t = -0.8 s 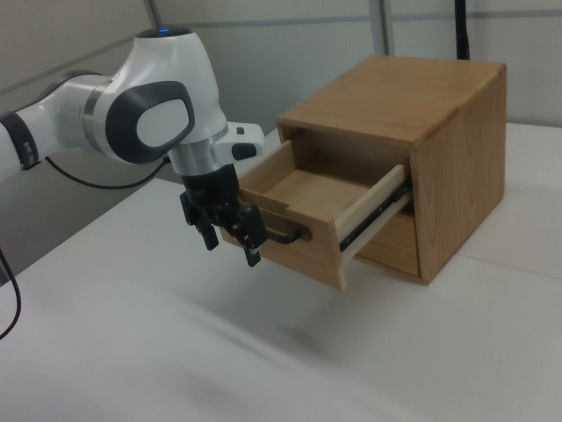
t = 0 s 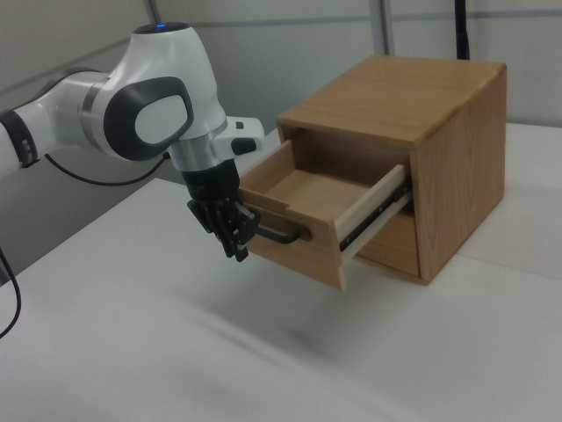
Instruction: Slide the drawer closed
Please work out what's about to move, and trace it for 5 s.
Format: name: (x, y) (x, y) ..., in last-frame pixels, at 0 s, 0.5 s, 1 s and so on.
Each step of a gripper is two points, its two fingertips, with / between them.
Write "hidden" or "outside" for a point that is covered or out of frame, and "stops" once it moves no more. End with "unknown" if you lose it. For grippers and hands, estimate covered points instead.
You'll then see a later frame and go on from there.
wooden drawer with black handle: (313, 209) (315, 207) (321, 203) (338, 189) (355, 175) (362, 169) (366, 165) stops
gripper: (245, 258)/(235, 254) (251, 264)/(251, 264) (277, 257)/(276, 257) (303, 230)/(303, 230) (333, 203)/(332, 203) (346, 179)/(346, 179) (347, 198)/(347, 198) (318, 232)/(318, 232) (259, 239)/(258, 239) (246, 246)/(231, 240) (250, 247)/(218, 234)

